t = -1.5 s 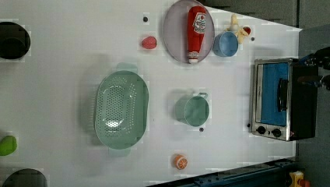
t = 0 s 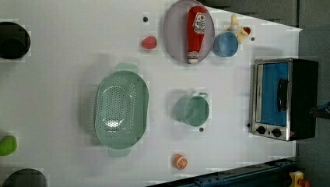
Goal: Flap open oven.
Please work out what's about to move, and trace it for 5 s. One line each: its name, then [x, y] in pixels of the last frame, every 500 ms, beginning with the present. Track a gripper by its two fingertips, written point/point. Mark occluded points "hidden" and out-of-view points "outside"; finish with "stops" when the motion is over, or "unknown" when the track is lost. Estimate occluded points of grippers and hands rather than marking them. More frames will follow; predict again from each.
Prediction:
blue oven door with black handle: [274, 94] [274, 94] [274, 94] [274, 94] [274, 94] [273, 94] [268, 94] [256, 93] [248, 93] stops
robot gripper: [311, 110]/[311, 113] [309, 96]/[309, 100] [295, 94]/[295, 97] [289, 95]/[289, 98] [283, 96]/[283, 99] [280, 95]/[280, 98] [269, 94]/[269, 96] [247, 93]/[247, 96] [235, 94]/[235, 96] [239, 86]/[240, 89] [244, 76]/[247, 79]

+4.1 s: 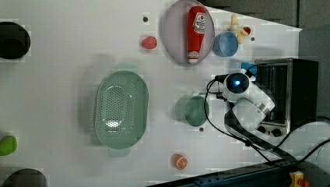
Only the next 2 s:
robot gripper: [234, 94]/[234, 97] [239, 84]/[241, 87] [247, 76]/[250, 79] [278, 88]/[279, 92] [308, 99]/[309, 104]

